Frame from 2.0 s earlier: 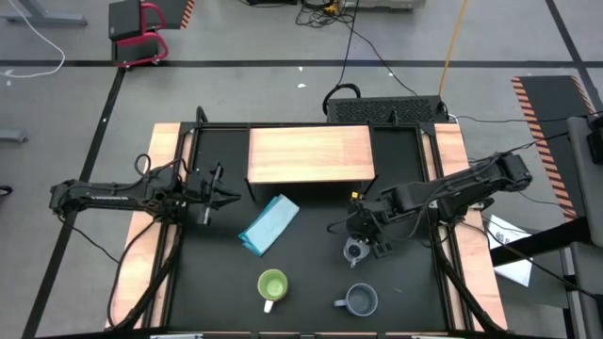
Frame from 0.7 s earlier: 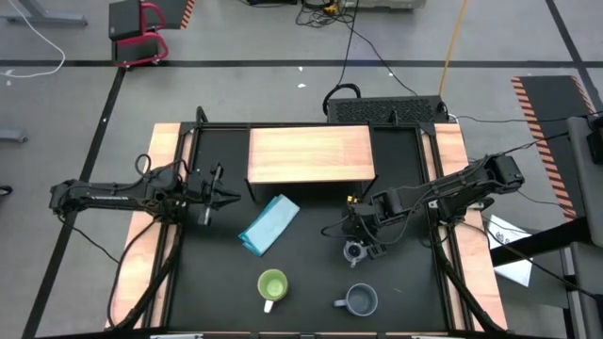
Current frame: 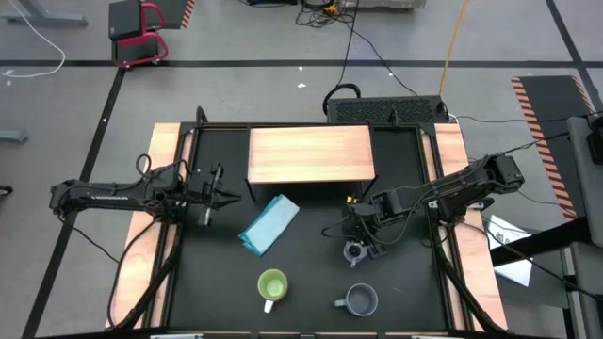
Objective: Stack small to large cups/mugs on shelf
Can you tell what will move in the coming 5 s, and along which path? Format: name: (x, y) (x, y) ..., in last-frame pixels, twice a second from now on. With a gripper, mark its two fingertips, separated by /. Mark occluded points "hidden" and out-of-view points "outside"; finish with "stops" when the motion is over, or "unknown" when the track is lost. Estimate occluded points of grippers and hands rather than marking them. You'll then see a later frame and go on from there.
small clear plastic cup: (355, 250) (356, 251) (357, 251) (357, 251) (353, 250) (351, 243) (352, 241) (354, 240) (355, 238) (362, 229) (372, 221)
right gripper: (362, 252)/(345, 243) (361, 252)/(347, 243) (361, 251)/(349, 244) (360, 250)/(349, 244) (358, 249)/(346, 242) (357, 241)/(343, 234) (359, 240)/(344, 233) (360, 239)/(345, 231) (362, 237)/(347, 229) (370, 229)/(357, 219) (380, 224)/(369, 211)

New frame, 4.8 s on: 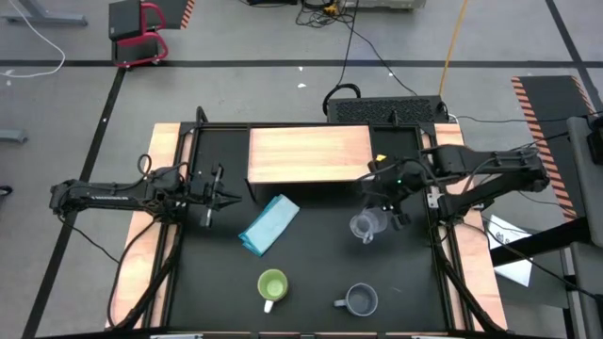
small clear plastic cup: (368, 222) (377, 220) (387, 218) (387, 218) (379, 207) (371, 196) (358, 185) (343, 178) (336, 177) (338, 172) (339, 156)
right gripper: (377, 224)/(366, 212) (385, 223)/(375, 209) (395, 221)/(384, 207) (395, 220)/(385, 206) (386, 209)/(377, 195) (378, 199)/(369, 184) (365, 188)/(355, 174) (351, 180)/(339, 168) (344, 176)/(331, 168) (346, 169)/(332, 163) (348, 153)/(334, 147)

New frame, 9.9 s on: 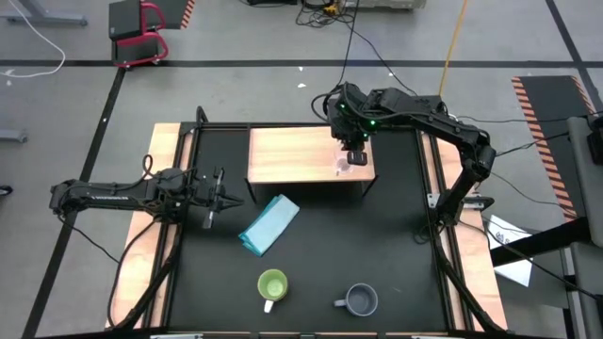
right gripper: (356, 160)/(338, 148) (359, 155)/(344, 146) (361, 150)/(350, 145) (364, 145)/(356, 143) (379, 147)/(373, 144) (395, 148)/(390, 145) (397, 157)/(394, 153) (397, 167)/(396, 164) (395, 176)/(395, 173) (385, 179)/(385, 177) (382, 188)/(382, 185)

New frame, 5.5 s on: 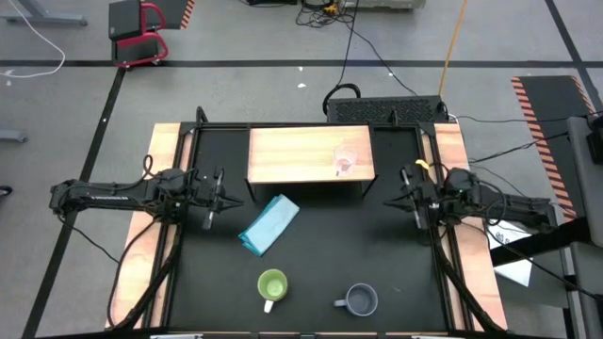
left gripper: (245, 203)/(245, 202) (245, 203)/(245, 202) (245, 203)/(245, 202) (248, 187)/(248, 185) (251, 172)/(251, 169) (264, 161)/(263, 158) (284, 160)/(283, 157) (301, 154)/(300, 152) (316, 147)/(316, 144) (323, 138)/(323, 135) (325, 137)/(325, 134)

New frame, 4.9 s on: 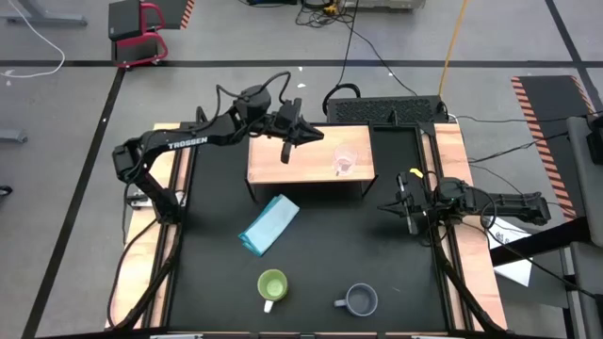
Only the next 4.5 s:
left gripper: (324, 137)/(324, 134) (329, 138)/(329, 135) (335, 139)/(335, 136) (340, 140)/(340, 137) (342, 143)/(342, 140) (343, 147)/(344, 142) (342, 151)/(343, 143) (337, 149)/(342, 142) (333, 148)/(340, 142) (331, 153)/(339, 147)

